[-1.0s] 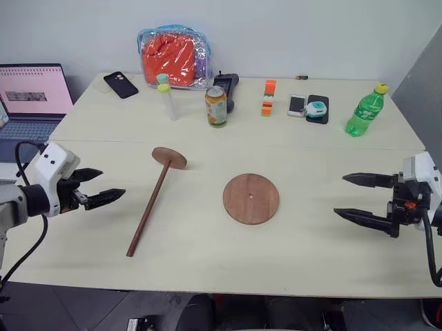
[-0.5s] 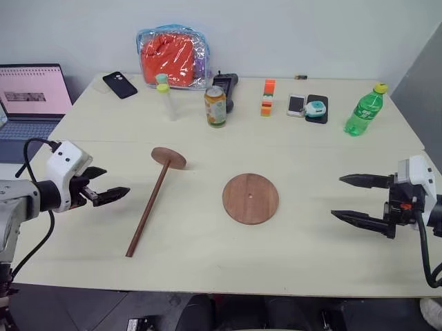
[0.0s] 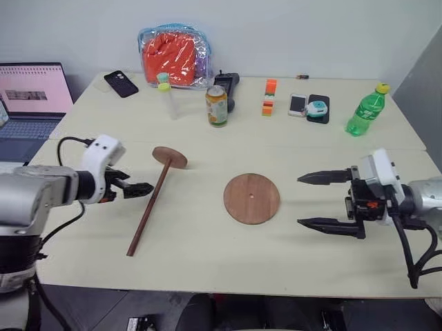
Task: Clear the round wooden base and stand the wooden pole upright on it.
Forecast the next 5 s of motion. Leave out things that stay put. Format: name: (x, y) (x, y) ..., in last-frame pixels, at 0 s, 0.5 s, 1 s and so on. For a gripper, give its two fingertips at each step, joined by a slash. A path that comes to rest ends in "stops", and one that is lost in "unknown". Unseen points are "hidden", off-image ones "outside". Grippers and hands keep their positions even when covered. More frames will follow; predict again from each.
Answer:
wooden pole with round top: (153, 197) (153, 197) (153, 197) (154, 197) (159, 187) (239, 114) (267, 131) (265, 144) (262, 148) (260, 151) (262, 153)
left gripper: (154, 187)/(131, 177) (178, 184)/(155, 175) (179, 189)/(156, 179) (173, 188)/(163, 183) (174, 180)/(166, 176) (257, 104)/(252, 101) (287, 126)/(283, 121) (284, 137)/(280, 132) (280, 141)/(276, 135) (279, 144)/(274, 139) (281, 146)/(275, 141)
right gripper: (297, 221)/(297, 180) (282, 227)/(278, 184) (283, 232)/(277, 186) (282, 232)/(276, 187) (282, 230)/(278, 186) (296, 222)/(305, 183) (300, 220)/(323, 195) (298, 215)/(321, 191) (295, 224)/(316, 199) stops

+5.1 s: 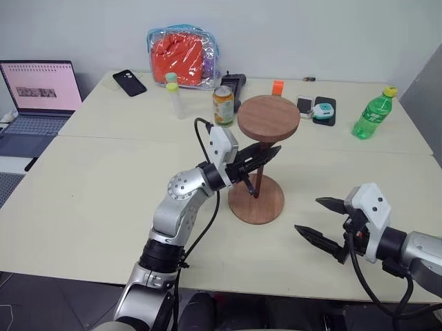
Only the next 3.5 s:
wooden pole with round top: (262, 153) (260, 156) (259, 157) (258, 158) (252, 156) (249, 151) (256, 155) (254, 155)
left gripper: (281, 146)/(276, 141) (278, 150)/(272, 145) (277, 151)/(271, 146) (276, 152)/(270, 147) (266, 159)/(260, 153) (255, 182)/(246, 170) (245, 194)/(238, 177) (222, 201)/(219, 182)
right gripper: (294, 226)/(316, 199) (294, 226)/(316, 200) (291, 220)/(312, 193) (287, 213)/(308, 185) (285, 214)/(306, 185) (284, 215)/(305, 187) (286, 219)/(305, 190) (289, 223)/(307, 193)

